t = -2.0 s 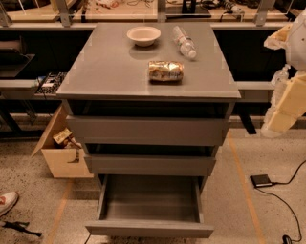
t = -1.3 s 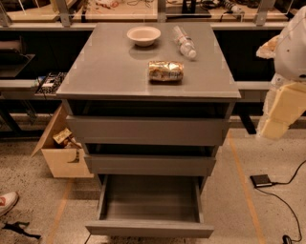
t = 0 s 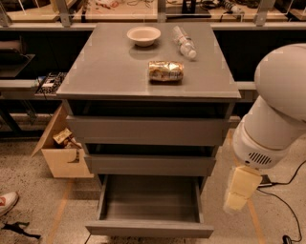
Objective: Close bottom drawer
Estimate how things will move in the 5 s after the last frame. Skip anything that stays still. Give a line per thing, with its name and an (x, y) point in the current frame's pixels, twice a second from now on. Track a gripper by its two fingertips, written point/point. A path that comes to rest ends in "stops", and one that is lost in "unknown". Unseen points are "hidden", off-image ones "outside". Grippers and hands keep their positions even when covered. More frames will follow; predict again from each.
robot gripper: (232, 212)/(227, 204) (226, 216)/(222, 209) (208, 231)/(206, 224) (196, 241)/(194, 234) (190, 242)/(189, 237) (189, 242)/(187, 238) (187, 242)/(186, 238) (182, 242)/(181, 242) (178, 242)/(177, 242) (177, 242)/(176, 242) (175, 242)/(175, 242)

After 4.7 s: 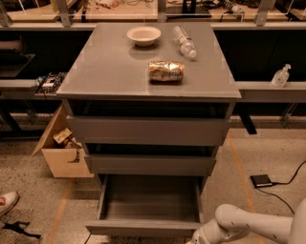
gray drawer: (150, 203) (150, 203) (150, 203) (150, 203) (150, 203) (150, 199) (150, 195) (150, 190) (150, 183) (150, 176) (150, 170)
robot gripper: (176, 242)/(175, 242) (175, 242)/(174, 242) (174, 242)/(173, 242) (172, 242)/(172, 242) (173, 242)/(172, 241) (169, 239)/(168, 235) (167, 234)/(166, 230) (165, 228)/(164, 224) (163, 217)/(162, 213) (161, 206)/(159, 202) (158, 198)/(157, 195)

